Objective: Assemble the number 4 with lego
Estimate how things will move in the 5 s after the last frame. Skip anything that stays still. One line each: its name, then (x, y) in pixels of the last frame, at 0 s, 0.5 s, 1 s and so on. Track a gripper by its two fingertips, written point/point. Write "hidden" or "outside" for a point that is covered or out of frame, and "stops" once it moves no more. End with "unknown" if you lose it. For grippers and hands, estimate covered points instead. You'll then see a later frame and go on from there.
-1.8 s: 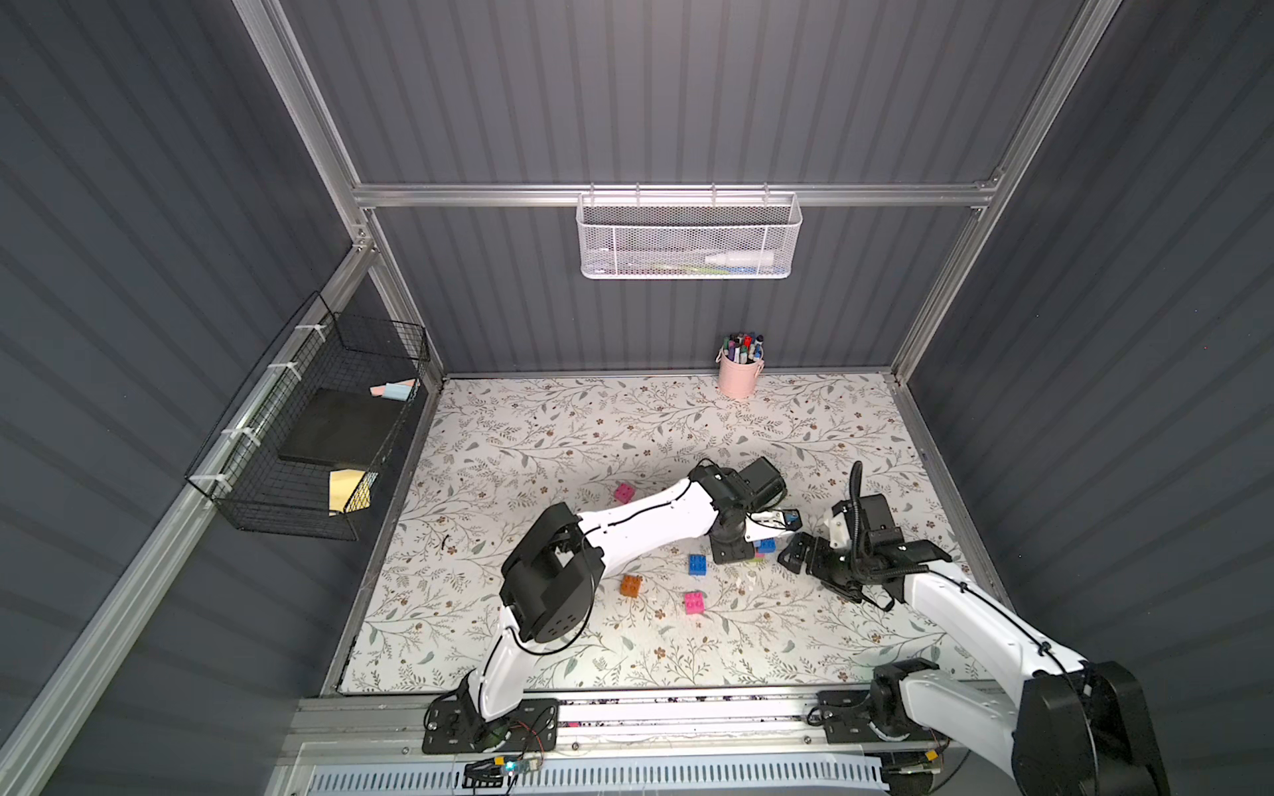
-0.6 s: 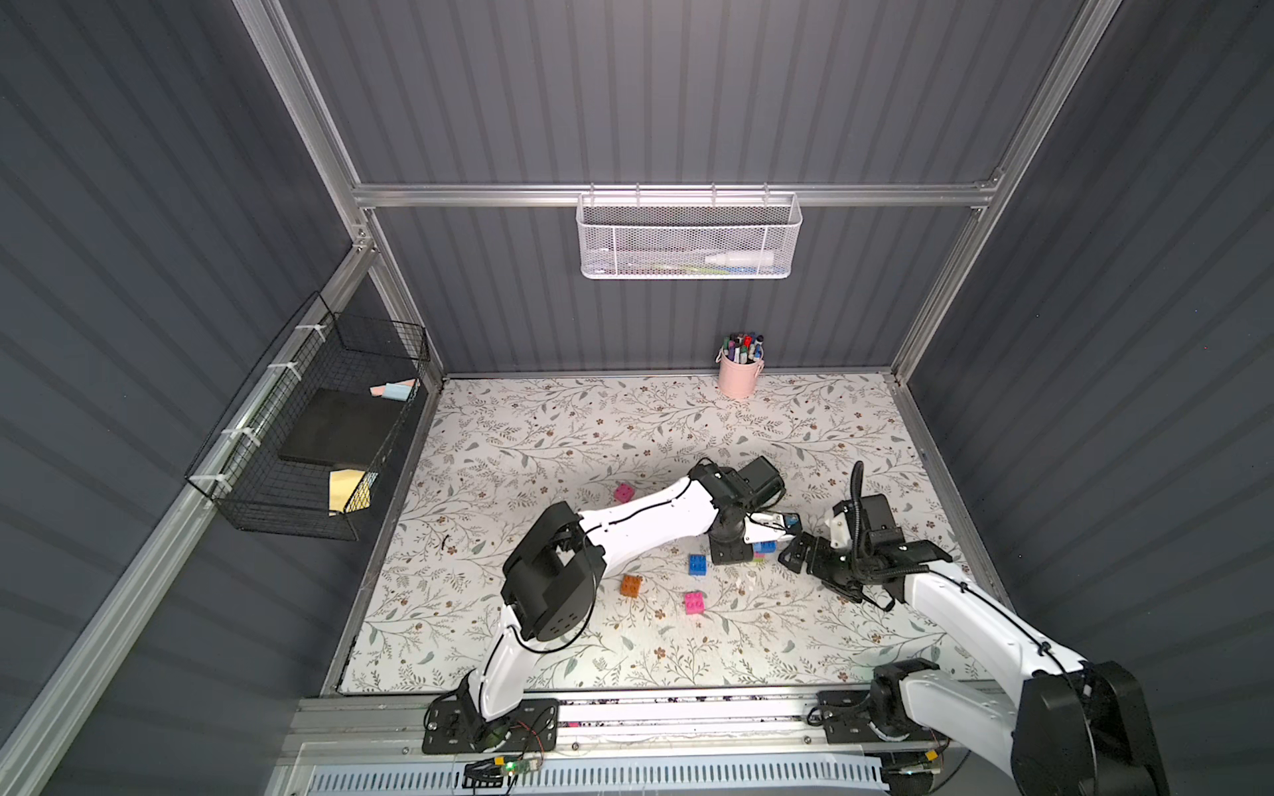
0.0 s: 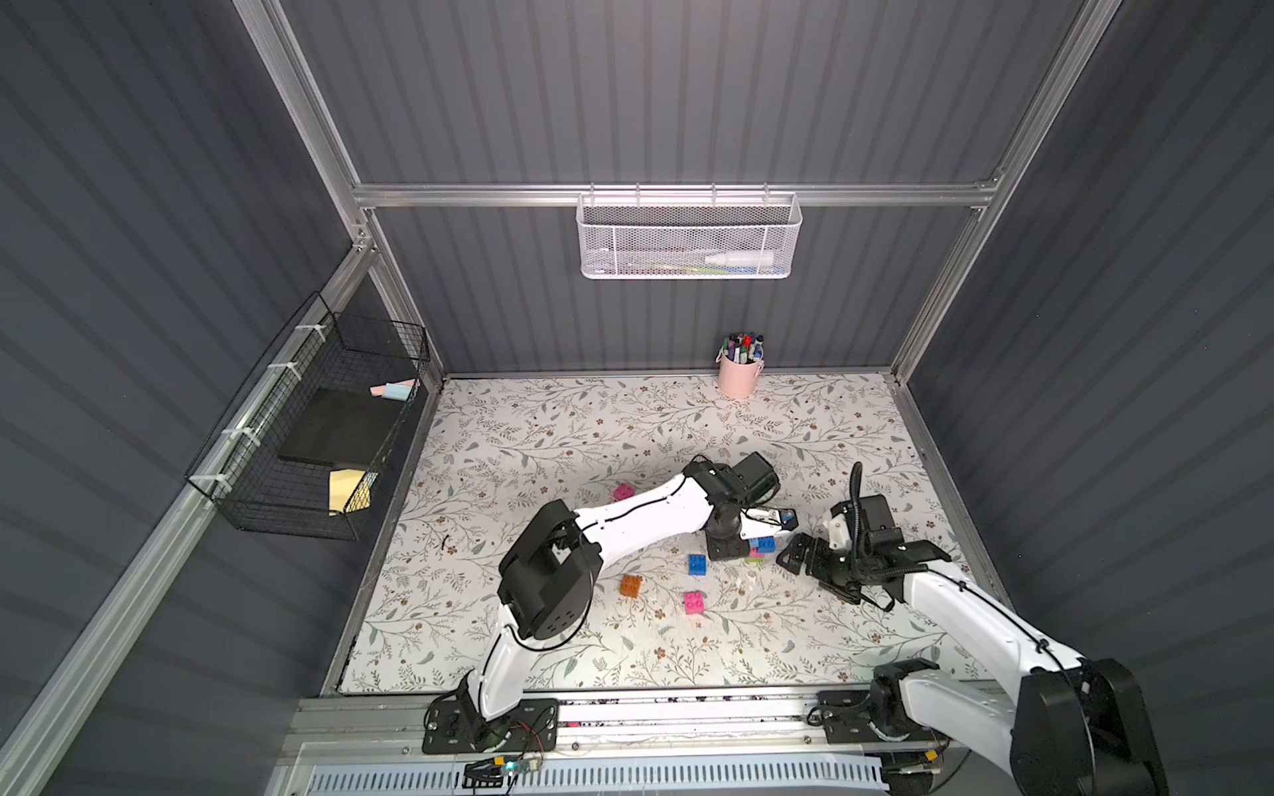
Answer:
robot's right gripper: (778, 560)/(819, 582) (777, 561)/(818, 582) (778, 561)/(818, 582) (777, 561)/(817, 583) (780, 557)/(818, 578) (778, 553)/(814, 572) (767, 553)/(804, 569) (762, 548)/(801, 562) (758, 539)/(796, 553) (757, 533)/(793, 547) (756, 530)/(790, 544)

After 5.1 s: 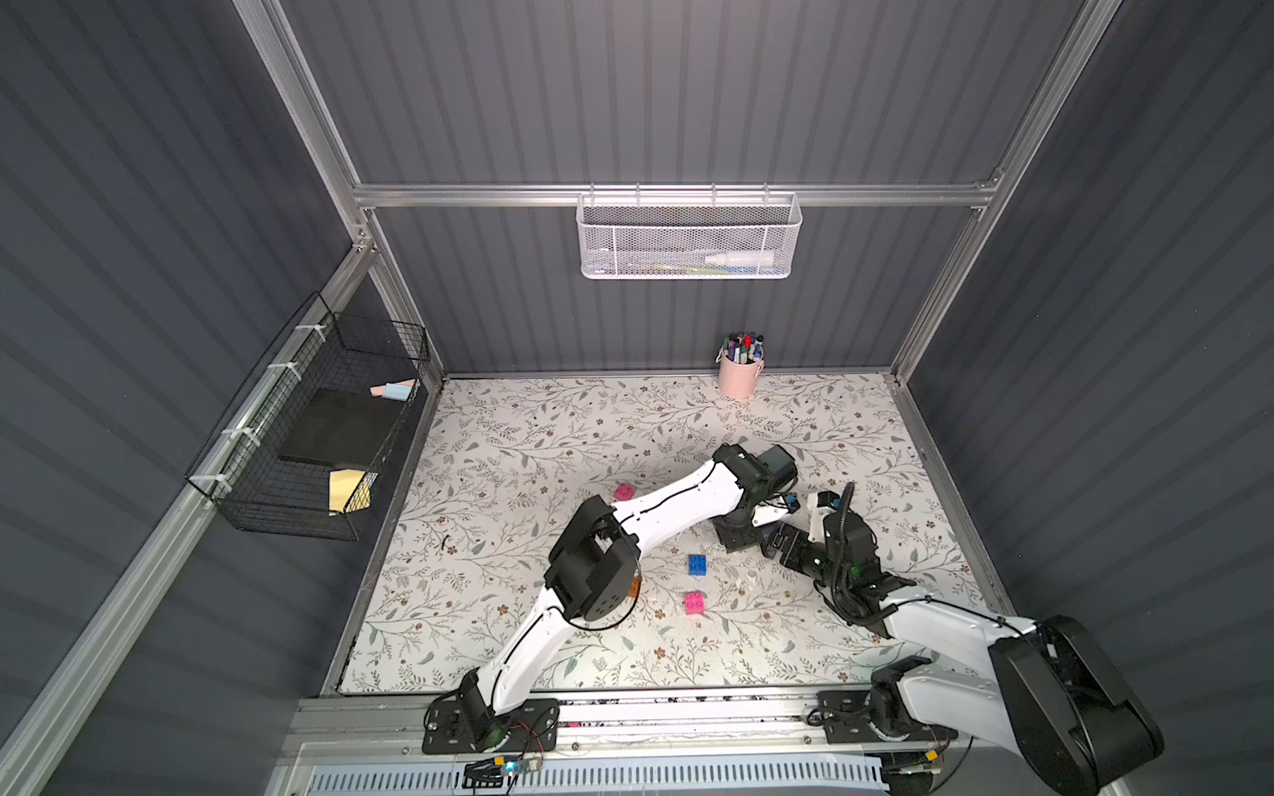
robot's left gripper: (731, 537)/(733, 543) (727, 534)/(730, 540) (726, 532)/(728, 538) (728, 533)/(730, 540) (730, 534)/(731, 541) (729, 529)/(732, 548) (728, 519)/(733, 559) (720, 503)/(728, 551) (685, 496)/(704, 542) (602, 481)/(645, 503) (569, 492)/(618, 504)
robot's right gripper: (756, 528)/(790, 543) (752, 526)/(785, 541) (752, 529)/(788, 545) (762, 531)/(800, 545) (769, 541)/(808, 555) (768, 542)/(806, 557) (767, 543)/(805, 558) (769, 552)/(807, 566) (762, 559)/(799, 570) (719, 560)/(757, 562) (676, 556)/(710, 556)

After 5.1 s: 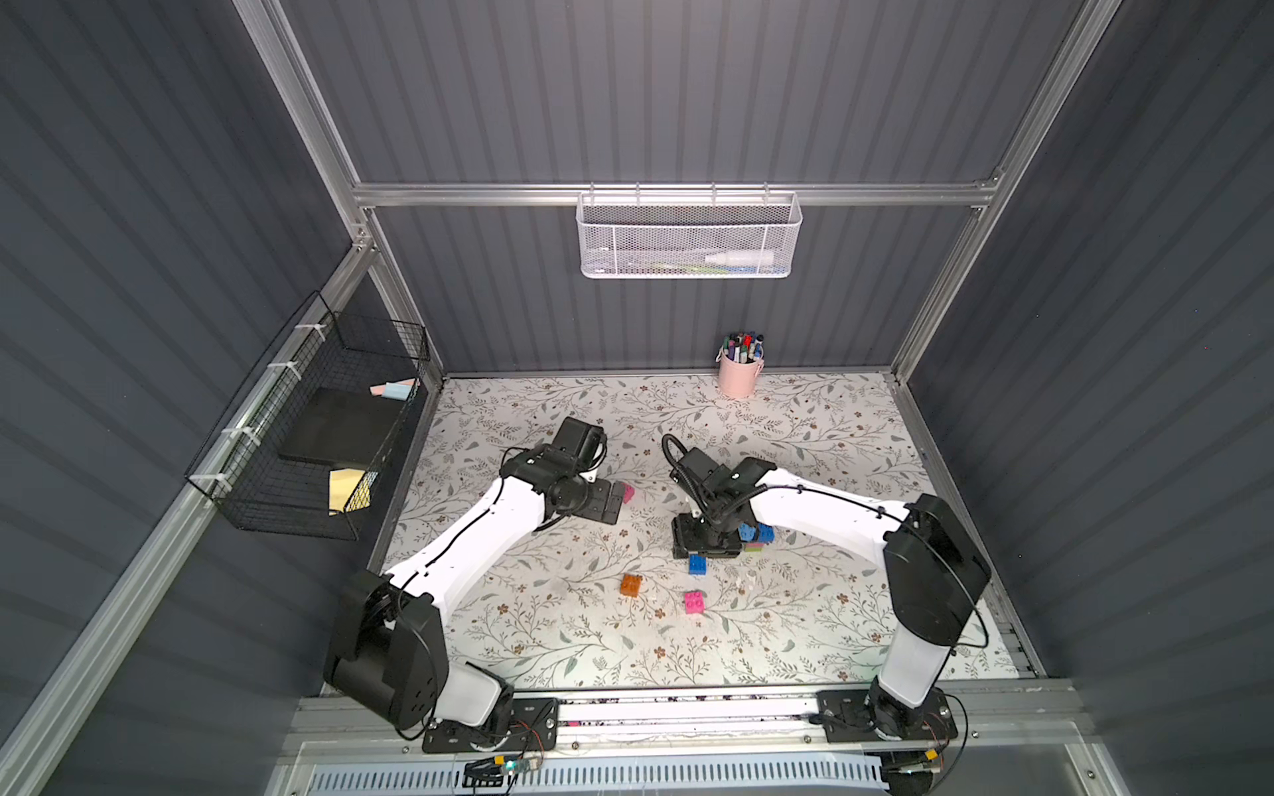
small dark blue brick: (697, 565) (697, 565) (697, 565) (697, 563) (711, 539) (745, 524) (760, 521) stops
robot's left gripper: (566, 494)/(615, 506) (562, 503)/(611, 513) (571, 504)/(619, 512) (576, 505)/(623, 513) (588, 505)/(633, 514) (622, 510)/(664, 524) stops
robot's right gripper: (674, 556)/(706, 556) (681, 569)/(709, 568) (685, 567)/(705, 566) (687, 562)/(703, 562) (702, 538)/(718, 538) (743, 519)/(759, 519) (754, 527)/(769, 526) stops

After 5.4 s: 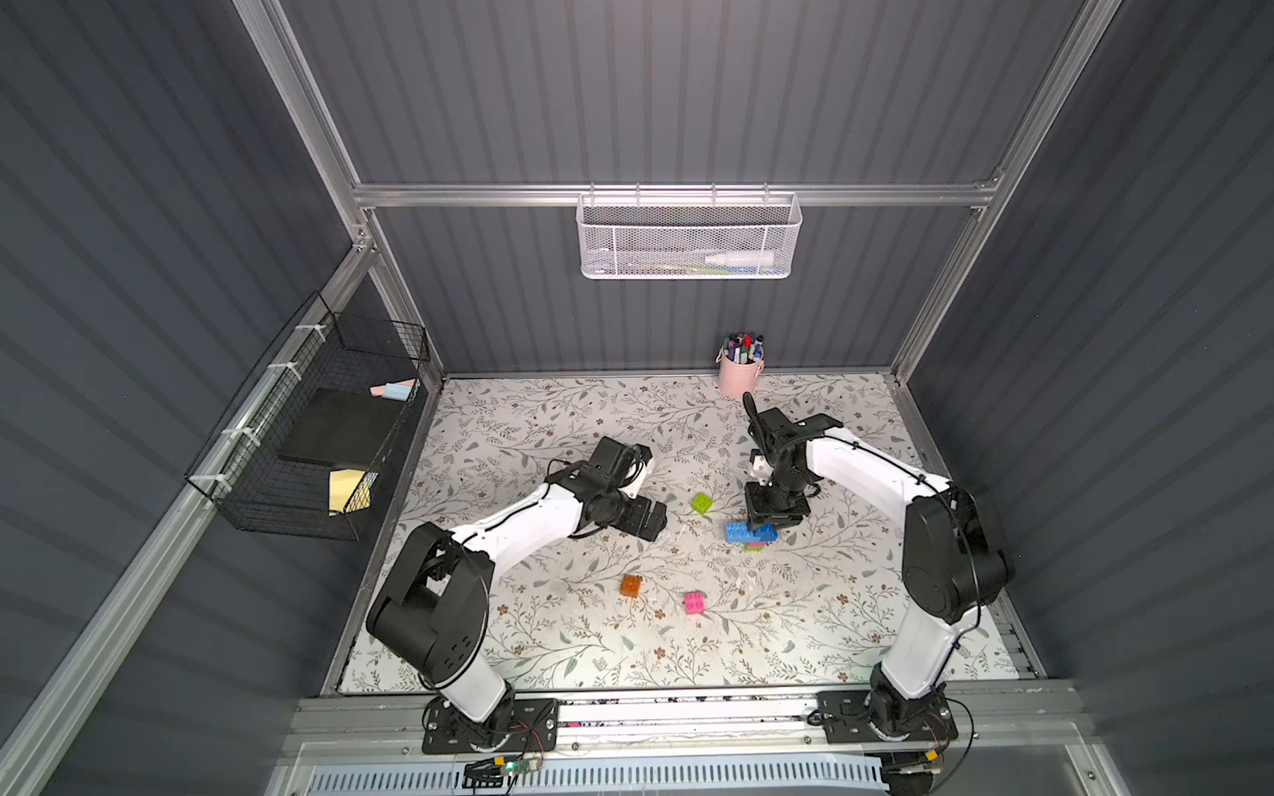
small lime green brick: (701, 503) (701, 503) (701, 503) (701, 503) (701, 503) (701, 503) (701, 503) (701, 505) (710, 490) (723, 472) (757, 507)
robot's left gripper: (624, 509)/(666, 525) (624, 508)/(665, 524) (623, 506)/(664, 522) (603, 509)/(648, 524) (589, 524)/(635, 536) (590, 526)/(636, 538) (590, 526)/(636, 538) (591, 524)/(637, 536) (591, 524)/(637, 537) (595, 524)/(640, 536) (603, 523)/(647, 535)
robot's right gripper: (748, 529)/(769, 529) (746, 522)/(768, 522) (748, 509)/(774, 509) (712, 492)/(742, 486) (687, 499)/(712, 490) (686, 509)/(707, 497) (691, 508)/(707, 498) (691, 508)/(705, 500) (693, 506)/(704, 500) (716, 474)/(728, 468) (750, 506)/(763, 501)

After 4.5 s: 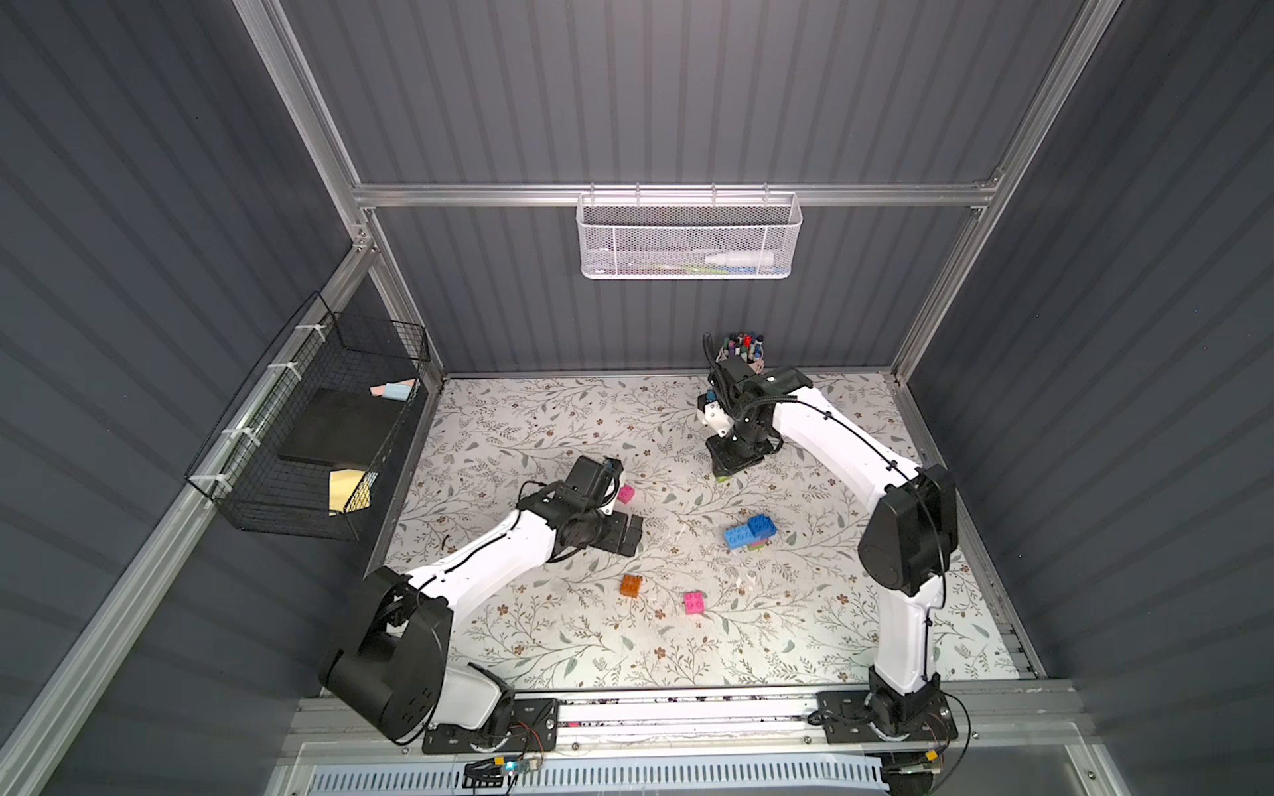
small lime green brick: (723, 472) (757, 507) (760, 517) (762, 520) (762, 523) (762, 523) (763, 523) (765, 521) (766, 520) hidden hidden
robot's right gripper: (716, 474)/(728, 468) (750, 506)/(763, 501) (752, 517)/(765, 513) (753, 519)/(767, 515) (754, 520)/(767, 515) (754, 522)/(768, 518) (752, 520)/(767, 519) (751, 518)/(768, 518) (751, 521)/(776, 519) (750, 502)/(780, 501) (716, 556)/(752, 549)

